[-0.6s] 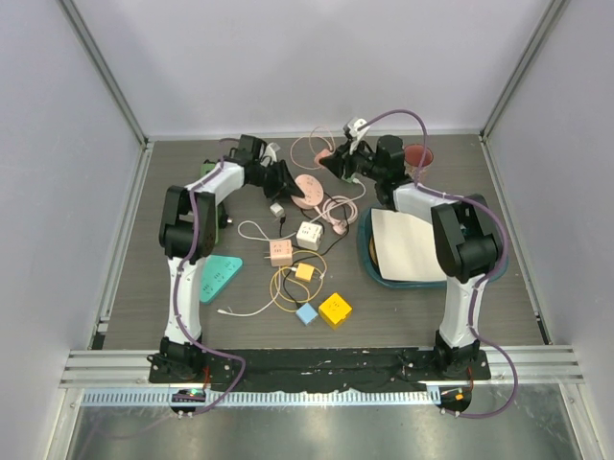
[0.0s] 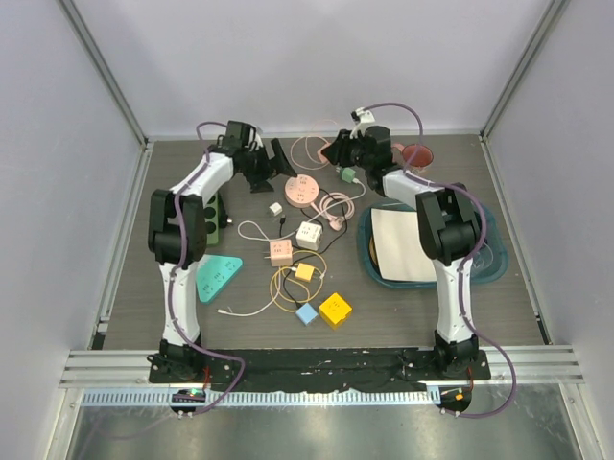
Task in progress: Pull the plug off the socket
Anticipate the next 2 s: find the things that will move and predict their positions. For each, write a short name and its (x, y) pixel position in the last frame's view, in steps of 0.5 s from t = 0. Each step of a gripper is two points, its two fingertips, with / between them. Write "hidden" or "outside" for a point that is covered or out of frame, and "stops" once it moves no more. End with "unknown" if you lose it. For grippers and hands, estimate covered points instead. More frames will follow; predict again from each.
pink plug with coiled cable: (325, 153) (324, 166) stops
robot's left gripper: (275, 189)/(297, 175) (273, 176)/(296, 164) (268, 197)/(295, 196) (269, 196)/(297, 207) (250, 207)/(280, 222)
robot's right gripper: (323, 153)/(330, 152) (317, 162)/(333, 165) (329, 144)/(356, 147) (363, 159)/(397, 163) (389, 209)/(423, 215)

